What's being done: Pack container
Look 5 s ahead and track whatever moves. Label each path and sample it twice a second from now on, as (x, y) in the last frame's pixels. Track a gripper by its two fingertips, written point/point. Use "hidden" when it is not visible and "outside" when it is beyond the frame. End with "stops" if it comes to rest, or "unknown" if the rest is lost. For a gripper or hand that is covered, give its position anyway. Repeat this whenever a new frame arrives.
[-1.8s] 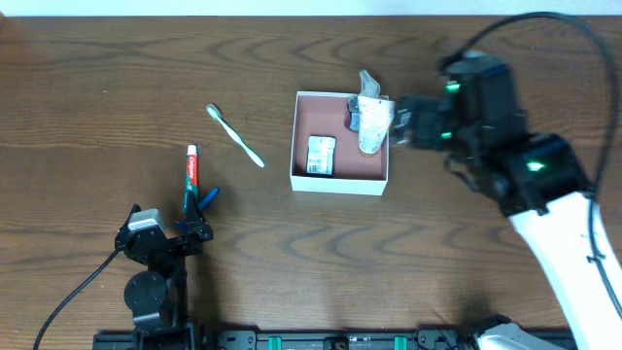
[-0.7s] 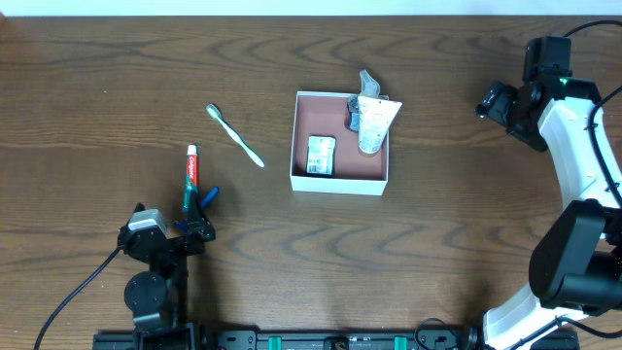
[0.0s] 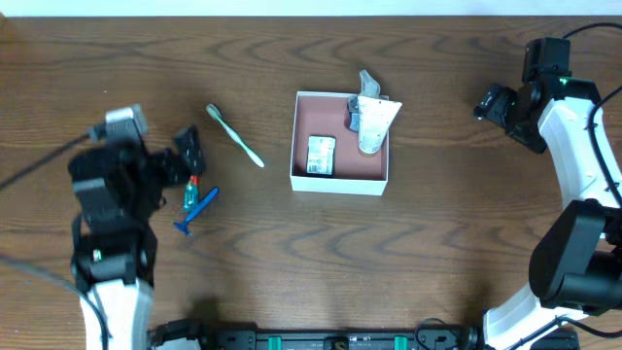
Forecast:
red and green toothpaste tube: (191, 179) (191, 179) (191, 179) (191, 179) (189, 179) (184, 158) (231, 117) (285, 117) (317, 136) stops
robot's left gripper: (142, 135)/(193, 126) (164, 145)/(207, 132) (162, 166)/(204, 151) (170, 171)/(204, 163) (186, 169)/(188, 168) (183, 152)/(185, 152) (214, 102)/(216, 102) (302, 111)/(304, 111) (311, 110)/(331, 114) (242, 88)/(265, 87) (208, 115)/(230, 107)

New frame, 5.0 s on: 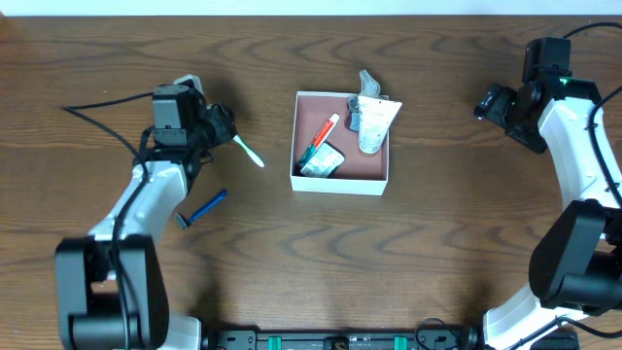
green and white toothbrush: (235, 135) (235, 135) (235, 135) (232, 140) (223, 128) (214, 117) (283, 116) (328, 146) (328, 154) stops
robot's left gripper: (208, 115)/(230, 107) (215, 116)/(237, 109) (211, 124)/(229, 117) (216, 124)/(226, 120) (224, 126)/(225, 125) (207, 90)/(208, 89) (280, 87)/(281, 87) (322, 110)/(333, 107) (309, 100)/(326, 95) (263, 141)/(285, 137) (156, 184)/(207, 163)

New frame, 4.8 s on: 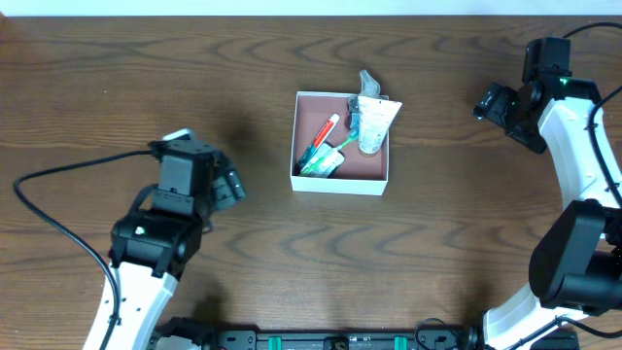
robot's left gripper: (188, 183)/(232, 167) (150, 188)/(199, 174) (182, 194)/(229, 194) (189, 200)/(235, 204) (184, 205)/(228, 206) (197, 209)/(233, 208) (203, 209)/(234, 203) (193, 187)/(225, 187) (194, 193)/(225, 198) (197, 199)/(223, 204) (200, 207)/(220, 207)

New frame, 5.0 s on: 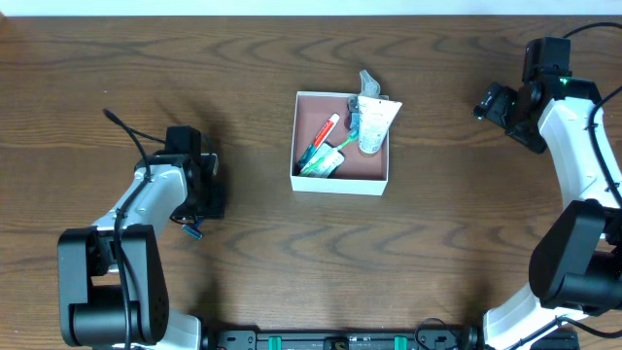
blue disposable razor: (204, 214) (217, 208) (220, 210) (222, 201) (259, 119) (328, 121) (329, 129) (331, 137) (333, 145) stops
robot's left gripper: (200, 207)/(220, 207) (210, 211)/(226, 208) (217, 209)/(222, 209) (221, 201)/(223, 200) (261, 116)/(262, 116) (330, 117)/(332, 118) (305, 112)/(332, 115) (209, 91)/(254, 85) (163, 88)/(216, 80) (127, 130)/(185, 116) (66, 195)/(139, 175)

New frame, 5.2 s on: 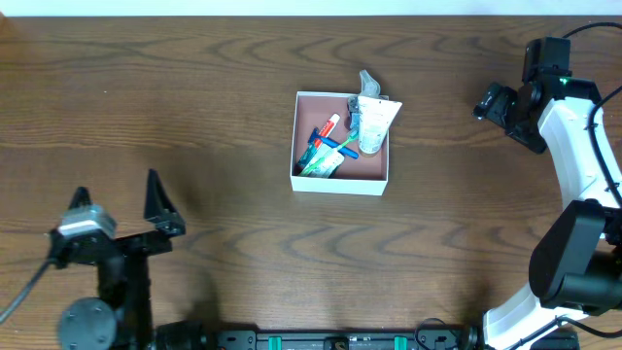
robot's left gripper: (79, 189)/(149, 174) (126, 190)/(184, 184) (142, 201)/(195, 193) stops
robot's right gripper: (485, 111)/(525, 136) (485, 111)/(525, 137) (485, 111)/(525, 137) (485, 111)/(525, 137) (485, 111)/(525, 137) (485, 111)/(525, 137) (479, 105)/(522, 128) (466, 101)/(516, 113) (444, 171)/(496, 164) (439, 191)/(490, 181) (437, 201)/(488, 190)

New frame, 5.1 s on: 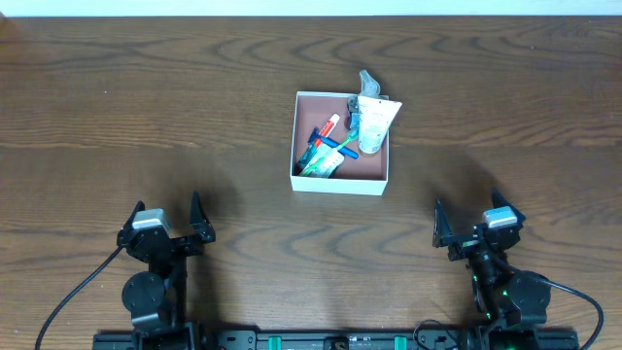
robot's right gripper: (438, 201)/(490, 189) (441, 200)/(493, 190) (436, 204)/(486, 194) (445, 199)/(498, 190) (468, 186)/(526, 186) (464, 193)/(519, 195) stops

